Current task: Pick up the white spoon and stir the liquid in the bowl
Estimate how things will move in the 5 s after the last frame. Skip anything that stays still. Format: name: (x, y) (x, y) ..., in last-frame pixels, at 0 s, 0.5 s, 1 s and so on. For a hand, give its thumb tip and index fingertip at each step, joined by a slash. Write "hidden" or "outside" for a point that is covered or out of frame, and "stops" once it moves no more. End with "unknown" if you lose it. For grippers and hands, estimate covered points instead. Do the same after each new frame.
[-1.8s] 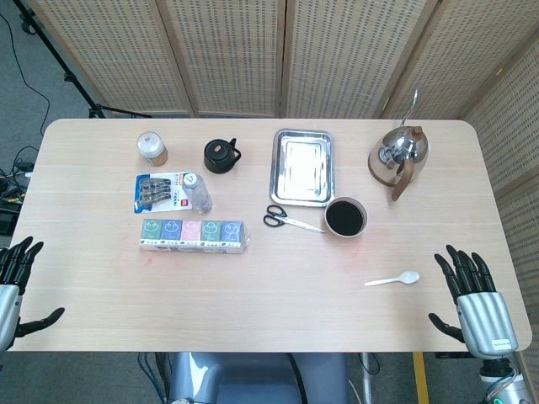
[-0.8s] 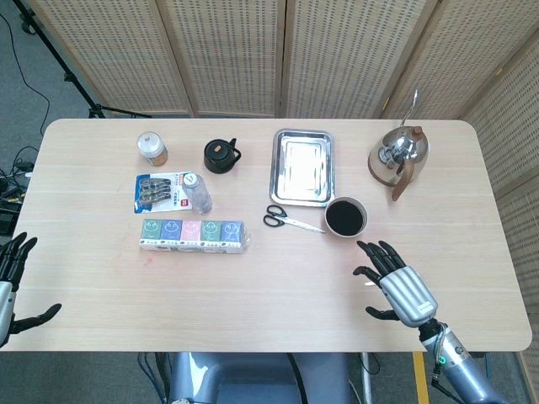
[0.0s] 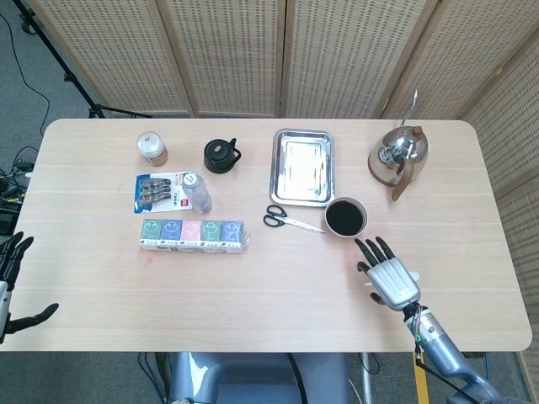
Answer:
white plastic spoon: (395, 279) (395, 279) (395, 279) (395, 279) (395, 279) (395, 279) (395, 279) (392, 274) (388, 275) (382, 258) (363, 235)
left robot hand: (57, 305)/(33, 238) (60, 306)/(36, 239) (60, 307)/(37, 240) stops
right robot hand: (371, 295)/(360, 269) (379, 291)/(371, 268) (376, 290)/(369, 271) (374, 290)/(368, 274) (373, 287)/(368, 274) (372, 289)/(368, 277) (372, 288)/(369, 279) (376, 286)/(373, 282) (371, 287)/(369, 282) (368, 264)/(366, 258) (352, 240)/(351, 232)

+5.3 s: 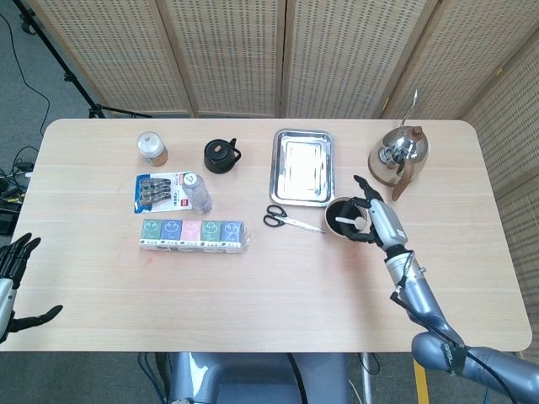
white plastic spoon: (352, 222) (331, 212) (337, 210) (336, 212) (337, 213) (341, 210) (345, 218) (338, 219) (341, 211) stops
left robot hand: (61, 306)/(40, 239) (61, 304)/(40, 237) (63, 303)/(42, 236) (63, 301)/(43, 235) (63, 298)/(42, 231) (65, 297)/(44, 231) (69, 299)/(50, 233) (67, 300)/(47, 234) (64, 299)/(44, 234) (68, 301)/(49, 235) (67, 301)/(49, 236)
right robot hand: (343, 225)/(341, 216) (321, 210)/(321, 203) (328, 210)/(328, 203) (329, 212)/(329, 205) (329, 213)/(330, 205) (333, 209)/(335, 201) (338, 218)/(339, 210) (329, 220)/(328, 212) (332, 210)/(332, 203) stops

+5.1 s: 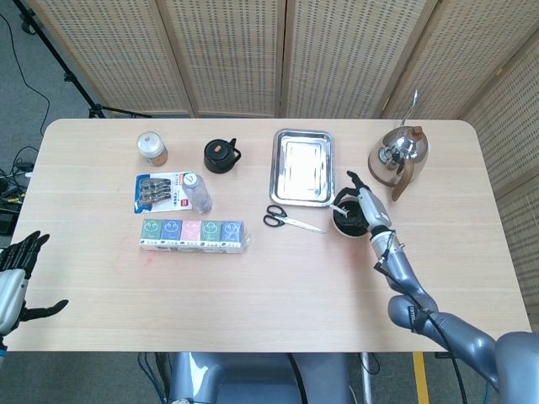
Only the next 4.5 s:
white plastic spoon: (342, 212) (359, 210) (354, 220) (346, 215) (359, 212) (353, 217) (353, 213) (360, 217) (344, 224) (341, 225)
right robot hand: (335, 211)/(335, 204) (355, 209)/(356, 201) (350, 222)/(350, 213) (340, 215)/(341, 206) (357, 212)/(357, 204) (350, 217)/(351, 209) (350, 212)/(350, 204) (356, 218)/(357, 210) (347, 229)/(353, 195) (379, 230)/(378, 183)

